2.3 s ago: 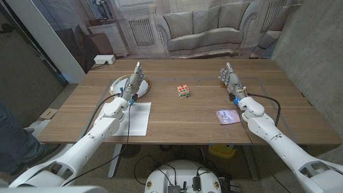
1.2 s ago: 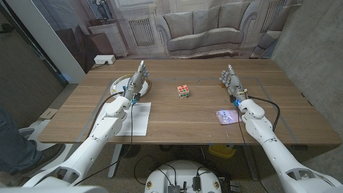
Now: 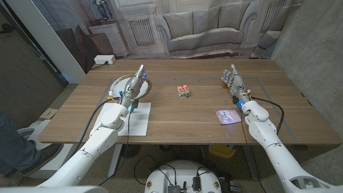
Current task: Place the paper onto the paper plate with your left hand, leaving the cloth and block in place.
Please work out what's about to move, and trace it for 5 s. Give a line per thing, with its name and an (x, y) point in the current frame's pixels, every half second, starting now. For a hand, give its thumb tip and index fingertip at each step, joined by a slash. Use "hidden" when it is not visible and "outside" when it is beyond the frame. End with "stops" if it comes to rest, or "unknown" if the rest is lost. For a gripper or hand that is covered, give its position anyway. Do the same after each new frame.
left robot hand: (142, 65)/(145, 70) (140, 68)/(142, 72) (137, 71)/(140, 75) (136, 74)/(138, 77) (136, 76)/(137, 78) (134, 78)/(135, 79) (131, 81)/(131, 80) (128, 83)/(127, 81) (128, 86)/(125, 83) (128, 88)/(123, 85) (130, 91)/(122, 86)

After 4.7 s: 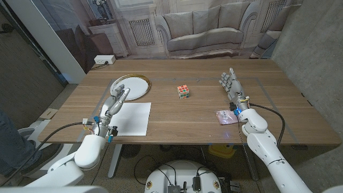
left robot hand: (129, 89)/(123, 85) (130, 92)/(122, 87) (132, 94)/(122, 88) (134, 95)/(122, 89) (134, 98)/(121, 90) (135, 101)/(121, 92) (135, 104)/(121, 94) (135, 106)/(120, 96) (135, 108)/(120, 97) (136, 110)/(121, 100) (137, 113)/(122, 102)

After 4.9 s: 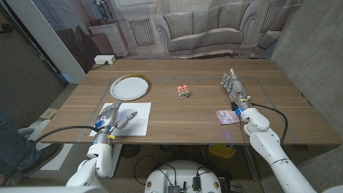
left robot hand: (137, 113)/(122, 101) (136, 114)/(122, 102) (137, 116)/(122, 104) (137, 117)/(123, 105) (138, 118)/(124, 106) (139, 119)/(124, 107) (139, 120)/(125, 108) (140, 121)/(125, 109) (139, 120)/(125, 108) stops

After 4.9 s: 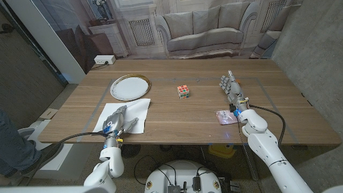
white sheet of paper: (123, 117) (125, 117) (127, 117) (130, 117) (133, 117) (137, 118) (139, 118) (139, 118) (137, 117) (135, 117) (134, 115)
left robot hand: (137, 118)/(126, 106) (137, 118)/(127, 105) (136, 117)/(128, 105) (135, 116)/(127, 104) (135, 115)/(126, 103) (137, 114)/(126, 101) (139, 115)/(129, 102) (141, 118)/(132, 105) (140, 118)/(133, 106) stops

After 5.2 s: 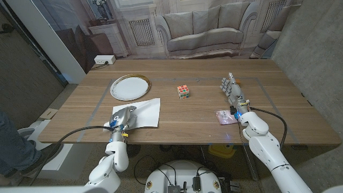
white sheet of paper: (134, 115) (135, 115) (136, 114) (136, 111) (135, 108) (134, 106) (133, 102) (132, 99) (129, 95) (124, 91) (122, 88)
left robot hand: (136, 116)/(136, 107) (136, 115)/(137, 108) (136, 114)/(137, 108) (135, 112)/(135, 106) (133, 109)/(133, 103) (132, 107)/(132, 100) (131, 104)/(132, 97) (131, 101)/(132, 94) (127, 97)/(128, 90) (123, 93)/(123, 86) (120, 90)/(120, 83)

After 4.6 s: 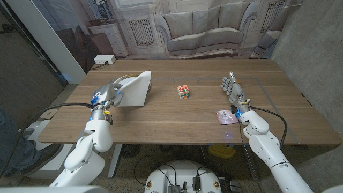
white sheet of paper: (123, 91) (121, 88) (120, 85) (120, 82) (122, 80) (124, 78) (126, 78) (128, 79) (130, 79) stops
left robot hand: (122, 93)/(122, 85) (119, 90)/(120, 83) (117, 87)/(117, 80) (117, 84)/(118, 77) (119, 81)/(120, 74) (121, 78)/(121, 72) (123, 77)/(123, 70) (125, 76)/(125, 70) (127, 77)/(127, 71) (128, 79)/(128, 74) (128, 81)/(128, 75)
right robot hand: (231, 72)/(225, 78) (231, 72)/(224, 78) (230, 72)/(224, 78) (233, 73)/(226, 78) (236, 73)/(229, 78) (239, 74)/(232, 79) (241, 75)/(234, 80) stops

